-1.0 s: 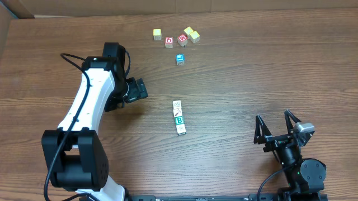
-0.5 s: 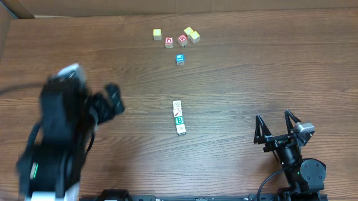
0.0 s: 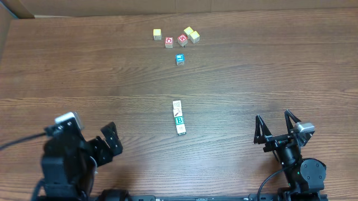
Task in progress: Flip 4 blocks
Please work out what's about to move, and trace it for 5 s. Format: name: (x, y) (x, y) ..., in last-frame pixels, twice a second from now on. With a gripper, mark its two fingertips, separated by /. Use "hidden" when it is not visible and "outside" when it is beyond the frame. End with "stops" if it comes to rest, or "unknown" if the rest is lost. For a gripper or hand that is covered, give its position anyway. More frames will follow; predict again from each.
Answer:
robot's left gripper: (78, 140)/(111, 126) (88, 114)/(117, 108) (89, 109)/(119, 110) (106, 116)/(132, 113) (108, 119)/(137, 118) stops

